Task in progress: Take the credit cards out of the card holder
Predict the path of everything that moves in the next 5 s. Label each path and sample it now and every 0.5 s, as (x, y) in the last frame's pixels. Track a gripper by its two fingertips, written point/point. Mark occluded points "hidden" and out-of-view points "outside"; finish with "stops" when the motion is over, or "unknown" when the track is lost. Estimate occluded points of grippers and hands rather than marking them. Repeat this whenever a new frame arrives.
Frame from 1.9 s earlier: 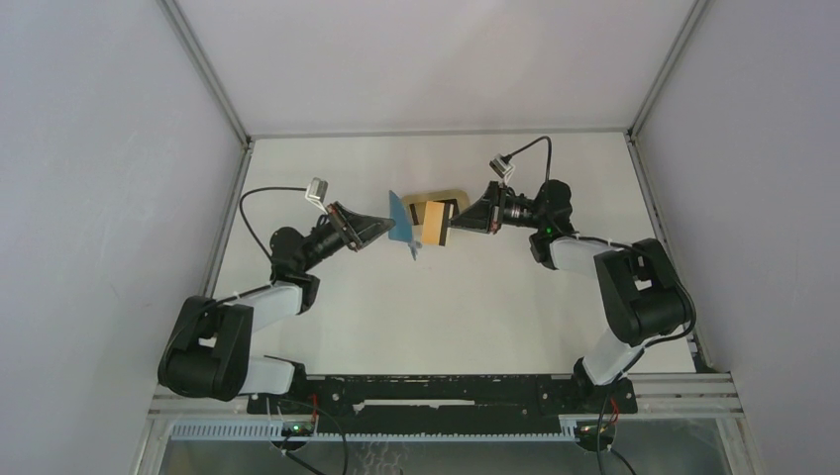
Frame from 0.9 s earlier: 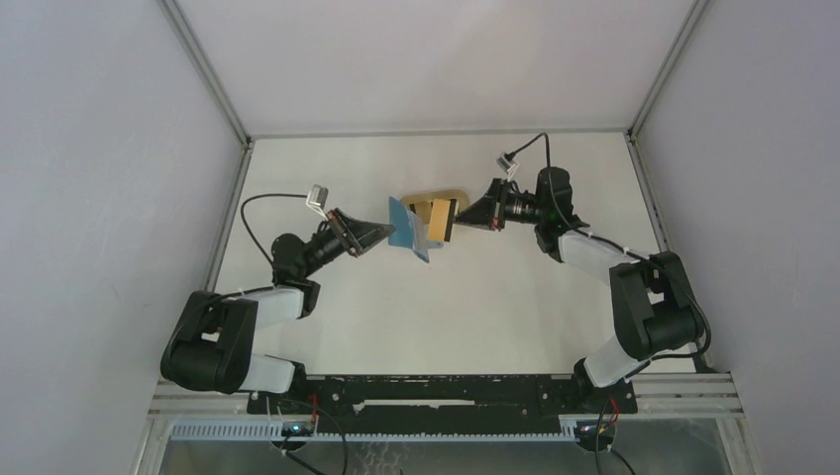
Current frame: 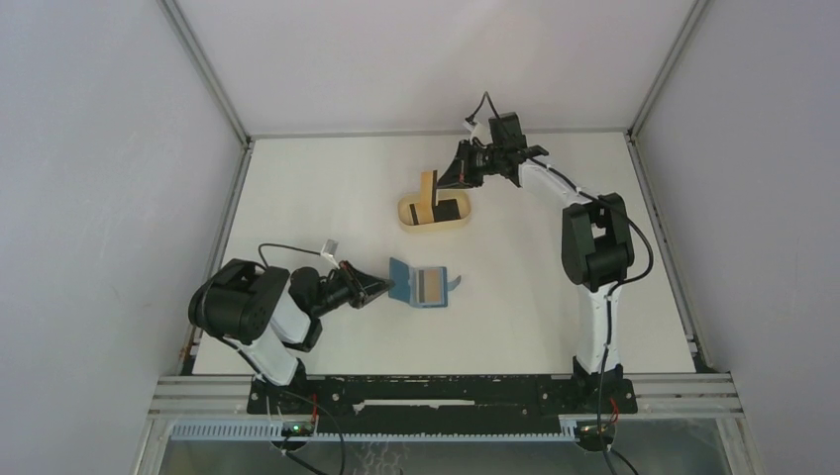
blue card holder: (421, 285) (408, 274) (410, 281) (411, 287) (411, 287) (411, 287) (409, 287) (404, 284) stops
gold card with black stripe: (429, 189) (434, 188) (430, 193) (426, 199) (419, 204) (416, 211) stops
plain gold card: (432, 286) (418, 273) (423, 281) (426, 286) (427, 287) (427, 287) (423, 287) (418, 283) stops
robot's left gripper: (393, 281)/(393, 281) (382, 270)/(382, 270) (380, 283)/(380, 283) (379, 291)/(379, 291) (380, 291)/(380, 291) (380, 291)/(380, 291) (378, 291)/(378, 291) (373, 290)/(373, 290) stops
robot's right gripper: (438, 186)/(438, 186) (443, 183)/(443, 183) (440, 189)/(440, 189) (434, 197)/(434, 197) (427, 205)/(427, 205) (425, 211)/(425, 211) (425, 204)/(443, 207) (432, 209)/(456, 207) (428, 266)/(455, 261) (422, 273)/(450, 266) (425, 280)/(446, 275)

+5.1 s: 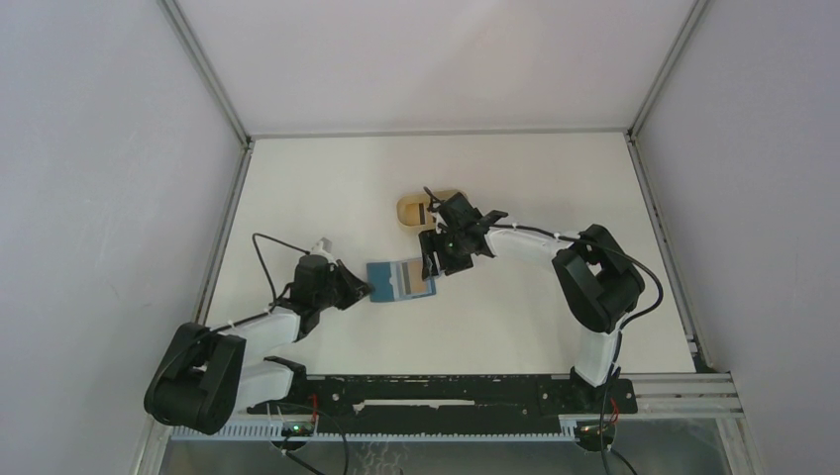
robot's right gripper: (425, 278)/(445, 273) (430, 276)/(446, 274) (444, 275)/(444, 275) (448, 274)/(448, 274) (447, 275)/(447, 275) (450, 272)/(450, 272) (445, 250)/(462, 249) (424, 268)/(441, 264) (425, 278)/(442, 276) stops

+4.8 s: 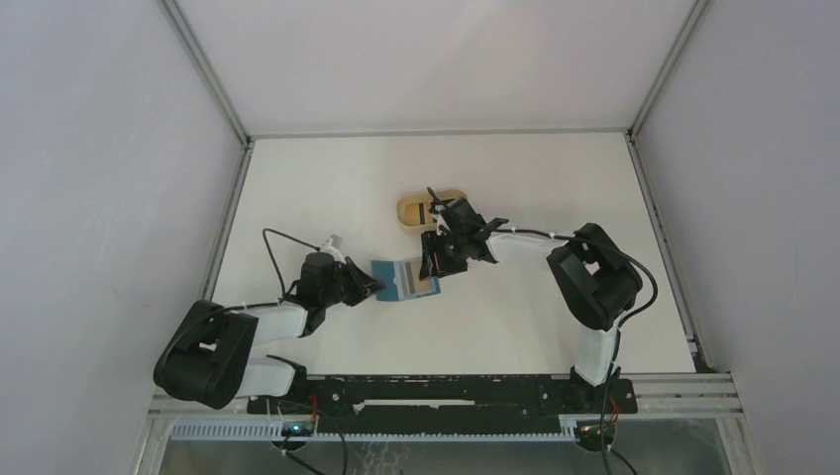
robot's right gripper: (421, 278)/(437, 275) (417, 277)/(432, 274) (410, 277)/(425, 274) (392, 283)/(407, 279) (385, 285)/(398, 279) (379, 284)/(393, 276) (379, 277)/(401, 268) (382, 285)/(406, 274) (393, 284)/(416, 270) (404, 281)/(428, 266) (419, 272)/(444, 258)

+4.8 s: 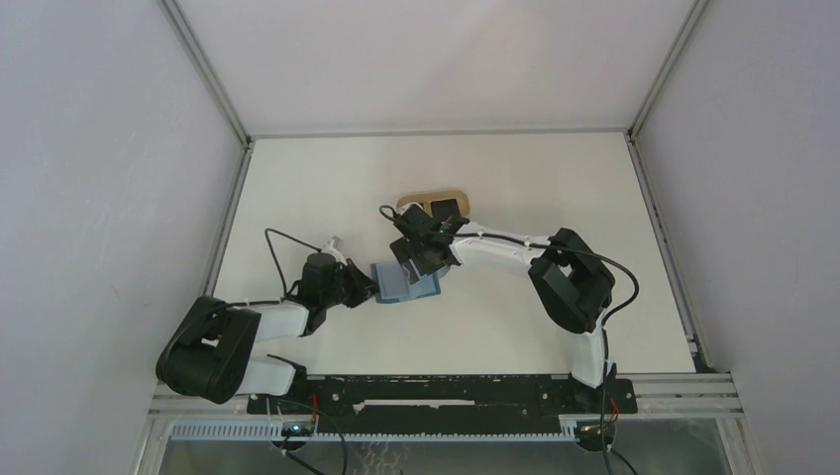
robot's right gripper: (415, 275)/(440, 261) (421, 267)/(446, 253) (378, 269)/(403, 253) (379, 289)/(403, 271) (394, 294)/(418, 277) (406, 293)/(430, 276) (416, 286)/(442, 270) (412, 274)/(438, 259) (387, 285)/(405, 280) (390, 272)/(408, 270) (391, 270)/(409, 271)

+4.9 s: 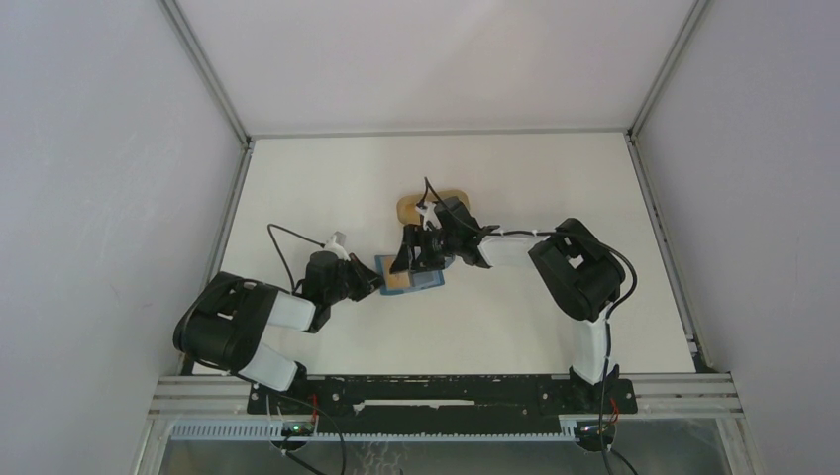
plain gold card: (396, 273) (397, 272) (399, 272) (400, 272) (397, 272) (396, 271) (397, 269) (401, 268) (411, 266) (424, 259) (432, 220)
robot's right gripper: (392, 270)/(410, 270) (388, 277)/(402, 281) (400, 268)/(415, 274) (399, 265)/(414, 269) (394, 267)/(407, 275) (389, 269)/(399, 279) (389, 269)/(397, 277) (392, 266)/(401, 274) (406, 270)/(413, 276) (430, 266)/(430, 266) (439, 229)/(439, 229)

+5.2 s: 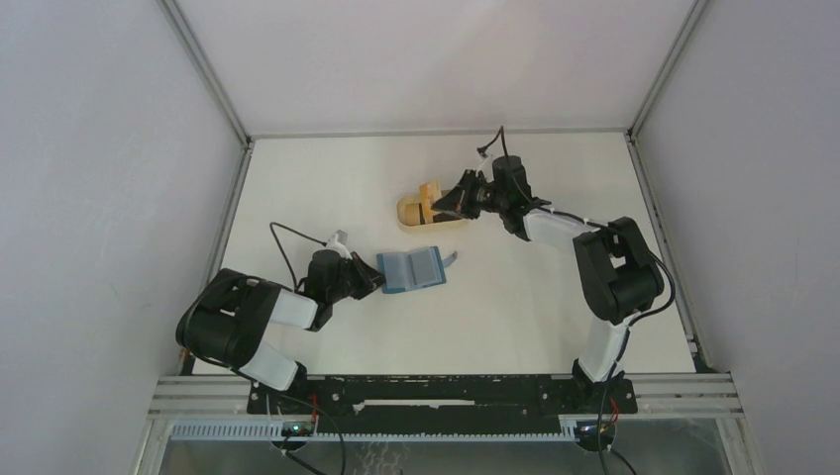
plain gold card: (430, 202) (421, 201) (417, 202) (414, 210) (417, 216) stops
robot's right gripper: (433, 207)/(433, 207) (423, 206)/(423, 206) (420, 205)/(420, 205) (415, 216)/(415, 216) (409, 215)/(425, 221) (425, 216)/(450, 218) (434, 218)/(459, 215) (423, 259)/(444, 257) (415, 273)/(432, 272) (407, 269)/(423, 269) (389, 269)/(403, 267)

